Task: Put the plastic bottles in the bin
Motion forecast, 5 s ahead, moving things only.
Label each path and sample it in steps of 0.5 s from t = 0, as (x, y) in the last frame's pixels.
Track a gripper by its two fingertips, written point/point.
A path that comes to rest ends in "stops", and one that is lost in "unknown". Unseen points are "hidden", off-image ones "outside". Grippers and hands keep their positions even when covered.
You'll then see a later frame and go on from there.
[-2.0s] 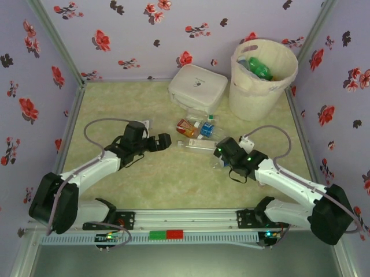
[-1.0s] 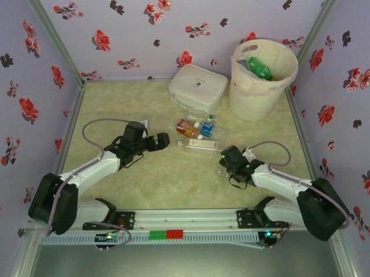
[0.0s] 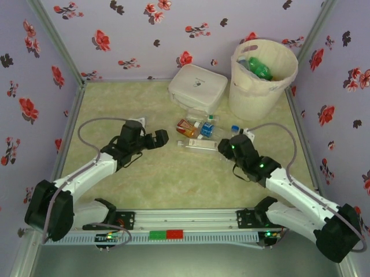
clear bottle with blue cap: (229, 145) (256, 85) (272, 48) (266, 56) (263, 75) stops
robot's left gripper: (149, 138)/(166, 134) (146, 140)/(163, 135) (143, 142)/(160, 138) (132, 142)/(150, 136) (129, 142)/(147, 136) (130, 141)/(146, 132) (133, 142)/(148, 133) (132, 142)/(147, 132) (132, 145)/(146, 134) (135, 145)/(149, 135) (135, 145)/(149, 135)
robot's right gripper: (224, 143)/(232, 147) (237, 95)/(247, 99) (264, 46)/(273, 52) (258, 56)/(267, 62) (256, 45)/(275, 56) (217, 75)/(239, 77) (195, 126)/(214, 120) (193, 144)/(209, 135) (193, 155)/(208, 144) (197, 159)/(211, 146) (200, 160)/(207, 153)

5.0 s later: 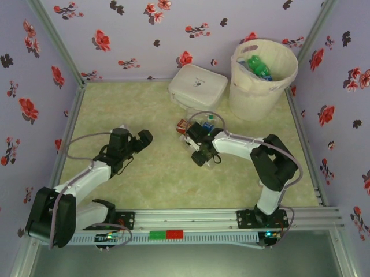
tall clear bottle with white label: (198, 151) (203, 113) (225, 72) (267, 35) (275, 45) (271, 65) (271, 70) stops
robot's left gripper: (135, 145)/(149, 135) (135, 145)/(149, 134) (134, 147)/(148, 137) (133, 149)/(148, 141) (132, 152)/(148, 144) (146, 140)/(161, 131) (171, 132)/(185, 120) (172, 132)/(184, 119) (177, 132)/(188, 121) (178, 133)/(185, 124) (173, 130)/(182, 122)
robot's right gripper: (200, 160)/(207, 153) (191, 148)/(198, 142) (215, 82)/(225, 80) (253, 45)/(263, 49) (260, 53)/(274, 60) (259, 51)/(281, 59) (224, 102)/(247, 103) (212, 131)/(233, 131) (218, 132)/(238, 133) (219, 133)/(240, 134) (212, 136)/(232, 135)

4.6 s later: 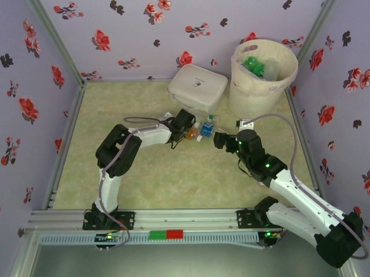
amber bottle with red label: (187, 132) (184, 129) (181, 127) (179, 130) (180, 129) (218, 97) (237, 80) (258, 61) (258, 69) stops
robot's left gripper: (178, 133)/(185, 124) (172, 128)/(181, 120) (172, 121)/(182, 116) (174, 124)/(183, 119) (173, 124)/(185, 118) (137, 123)/(150, 113) (132, 140)/(146, 130) (133, 150)/(147, 139) (135, 151)/(148, 140) (146, 142)/(159, 132) (153, 138)/(165, 128)
robot's right gripper: (219, 133)/(240, 134) (210, 136)/(230, 134) (190, 140)/(204, 136) (179, 138)/(186, 135) (179, 137)/(183, 135) (205, 117)/(211, 116) (254, 61)/(264, 62) (256, 64)/(268, 66) (255, 61)/(274, 65) (217, 113)/(234, 110) (207, 135)/(225, 128)

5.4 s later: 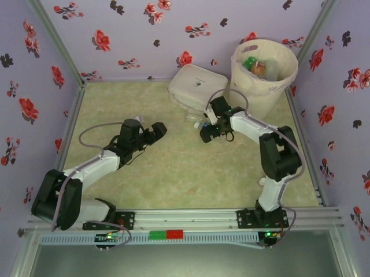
blue-label bottle with white cap: (211, 131) (209, 134) (204, 126) (208, 110) (257, 58) (262, 54) stops
robot's left gripper: (152, 138)/(165, 128) (152, 138)/(165, 128) (152, 138)/(165, 128) (150, 138)/(164, 129) (148, 141)/(163, 134) (147, 141)/(162, 135) (151, 132)/(167, 126) (166, 111)/(182, 108) (178, 104)/(194, 105) (187, 106)/(202, 108) (190, 111)/(204, 115)
robot's right gripper: (206, 137)/(222, 129) (208, 140)/(217, 135) (203, 139)/(212, 134) (198, 117)/(207, 114) (248, 58)/(260, 59) (259, 60)/(271, 62) (256, 59)/(279, 62) (247, 82)/(270, 86) (232, 123)/(252, 128) (232, 131)/(251, 136) (230, 130)/(248, 134)

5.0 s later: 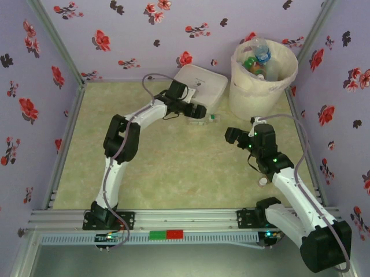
square clear bottle with green neck band: (202, 118) (203, 118) (203, 119) (203, 124) (204, 123) (209, 121) (214, 123) (219, 123) (249, 94) (272, 56) (277, 55)
robot's left gripper: (190, 110)/(204, 114) (190, 120)/(204, 123) (192, 123)/(205, 128) (195, 126)/(203, 130) (197, 132)/(205, 134) (205, 134)/(212, 135) (209, 136)/(215, 137) (205, 134)/(218, 138) (170, 123)/(188, 122) (150, 129)/(169, 126) (140, 130)/(159, 126)
robot's right gripper: (230, 130)/(248, 134) (230, 132)/(248, 136) (230, 133)/(248, 138) (230, 132)/(248, 140) (223, 122)/(235, 132) (213, 121)/(222, 129) (210, 122)/(217, 128) (215, 124)/(220, 128) (244, 93)/(251, 96) (269, 50)/(278, 54) (272, 51)/(281, 55)

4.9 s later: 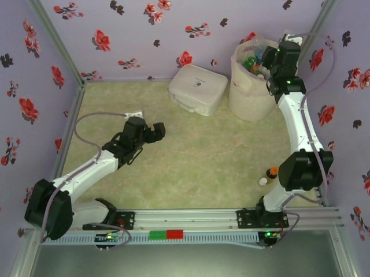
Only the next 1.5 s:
square clear bottle with green neck band: (276, 54) (282, 63) stops
robot's left gripper: (141, 130)/(160, 126) (134, 129)/(153, 124) (111, 127)/(133, 123) (99, 131)/(120, 127)
robot's right gripper: (272, 51)/(281, 55) (268, 49)/(290, 58) (261, 90)/(283, 97) (256, 127)/(277, 132)

